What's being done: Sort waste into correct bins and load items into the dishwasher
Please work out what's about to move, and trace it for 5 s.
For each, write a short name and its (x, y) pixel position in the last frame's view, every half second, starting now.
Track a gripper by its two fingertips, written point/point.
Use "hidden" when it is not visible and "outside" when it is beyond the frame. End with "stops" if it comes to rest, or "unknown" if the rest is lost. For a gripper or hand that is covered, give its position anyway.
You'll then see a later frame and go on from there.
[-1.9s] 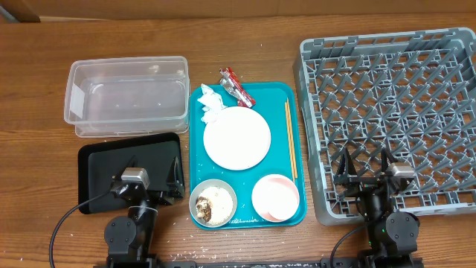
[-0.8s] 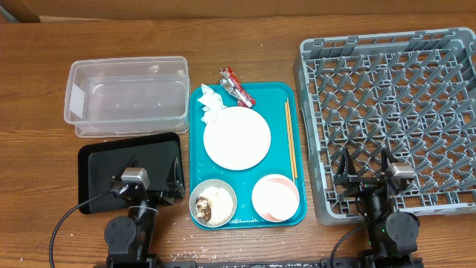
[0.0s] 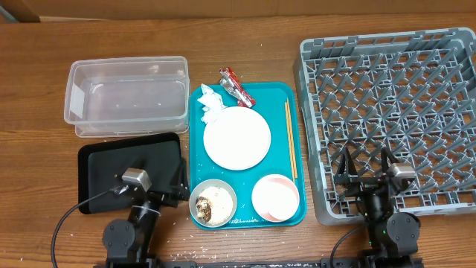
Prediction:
white cup: (281, 202) (281, 202) (281, 202) (281, 202) (281, 202) (281, 202) (281, 202) (285, 204) (275, 153) (264, 125) (256, 125)
robot's left gripper: (148, 154)/(184, 159) (153, 145)/(189, 152) (178, 145)/(206, 140) (191, 205)/(216, 203) (189, 186)/(219, 184) (167, 148)/(207, 147) (258, 168)/(286, 182) (270, 202)/(276, 207) (260, 150)/(260, 150) (239, 121)/(239, 121) (233, 119)/(233, 119)
robot's right gripper: (346, 151)/(385, 151) (340, 151)/(376, 149) (324, 129)/(362, 134) (320, 138)/(354, 144) (287, 192)/(309, 188) (290, 192)/(309, 192) (350, 134)/(380, 145) (350, 142)/(384, 155) (349, 147)/(383, 160) (289, 141)/(312, 129) (280, 157)/(288, 126)

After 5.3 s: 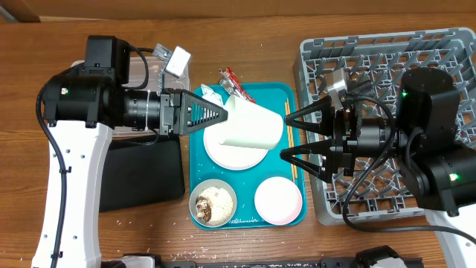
white cup: (251, 124) (260, 132) (248, 142) (247, 137) (238, 125) (233, 116) (236, 111) (273, 123) (353, 173) (351, 176) hidden
robot's left gripper: (227, 114)/(227, 114) (236, 118)/(236, 118) (237, 117)/(237, 117) (238, 111)/(238, 111) (223, 97)/(223, 97) (220, 86)/(220, 86) (220, 86)/(219, 86) (209, 82)/(223, 90) (207, 96)/(227, 99) (204, 115)/(236, 126) (192, 135)/(227, 148)
robot's right gripper: (280, 156)/(286, 121) (269, 147)/(268, 125) (262, 158)/(264, 127) (259, 147)/(261, 111) (259, 143)/(262, 112) (240, 142)/(249, 110) (240, 132)/(247, 113) (277, 135)/(293, 126) (354, 184)/(381, 194) (347, 176)/(373, 182) (326, 168)/(367, 175)

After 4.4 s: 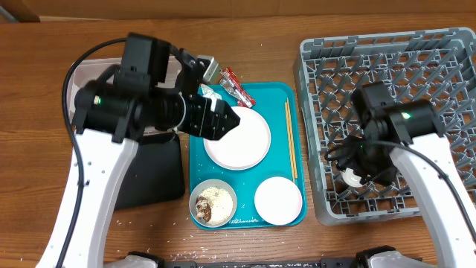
pink bowl: (278, 200) (278, 200) (278, 200) (277, 199) (272, 195) (311, 120) (392, 84) (411, 97) (390, 99) (376, 106) (367, 115)
robot's left gripper: (210, 113)/(238, 121) (190, 133)/(225, 147) (155, 134)/(205, 132) (121, 143)/(174, 132) stops
robot's right gripper: (349, 175)/(376, 182) (334, 174)/(377, 183) (280, 184)/(309, 176) (281, 195)/(305, 187) (298, 197)/(299, 197) (338, 130)/(338, 130) (435, 109)/(435, 109) (425, 115)/(425, 115) (405, 118)/(411, 120) (357, 106)/(387, 112) (266, 133)/(287, 137)

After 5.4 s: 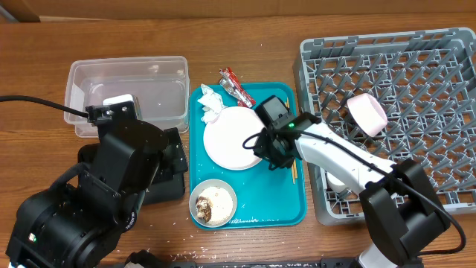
pale pink plate: (237, 138) (240, 141) (242, 138) (315, 87) (408, 65) (425, 80) (416, 86) (404, 84) (411, 81) stops
robot's right gripper: (264, 156)/(275, 162) (272, 161)/(276, 164) (275, 159)/(275, 159) (316, 114)/(316, 114) (456, 105)/(456, 105) (446, 104)/(446, 104) (430, 108)/(437, 110) (356, 100)/(381, 100) (275, 148)/(290, 145) (285, 151)/(297, 150) (284, 150)/(293, 149)

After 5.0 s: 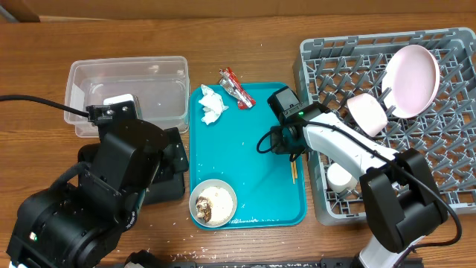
wooden chopstick: (290, 143) (290, 143) (286, 145) (274, 146) (282, 147) (287, 147) (285, 148) (283, 147) (288, 133) (326, 91) (325, 114)
wooden chopstick: (292, 138) (292, 138) (289, 144) (280, 145) (288, 145) (292, 145) stops
robot's right gripper: (284, 150)/(293, 149) (289, 148)/(298, 147) (290, 153)/(297, 152) (276, 158)/(287, 154) (275, 157)/(282, 154) (279, 159)/(285, 156) (289, 150)/(295, 147) (289, 156)/(289, 155) (285, 131)/(285, 131) (329, 99)/(329, 99) (299, 116)/(314, 113)

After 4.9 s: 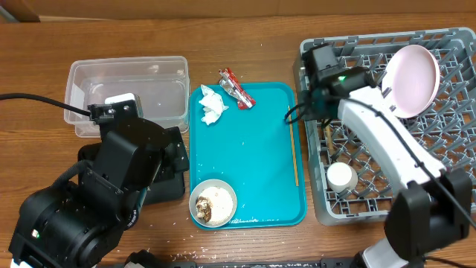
wooden chopstick: (293, 145) (293, 145) (293, 145) (296, 146) (296, 147) (287, 148) (282, 149) (283, 141) (328, 77) (319, 100) (319, 100)
robot's right gripper: (313, 114)/(327, 111) (280, 137)/(293, 133) (285, 146)/(298, 143) (291, 148)/(296, 147) (292, 150)/(300, 148) (282, 147)/(291, 144) (286, 156)/(293, 154) (288, 149)/(288, 149) (333, 90)/(333, 90) (320, 103)/(336, 99) (299, 123)/(343, 101)

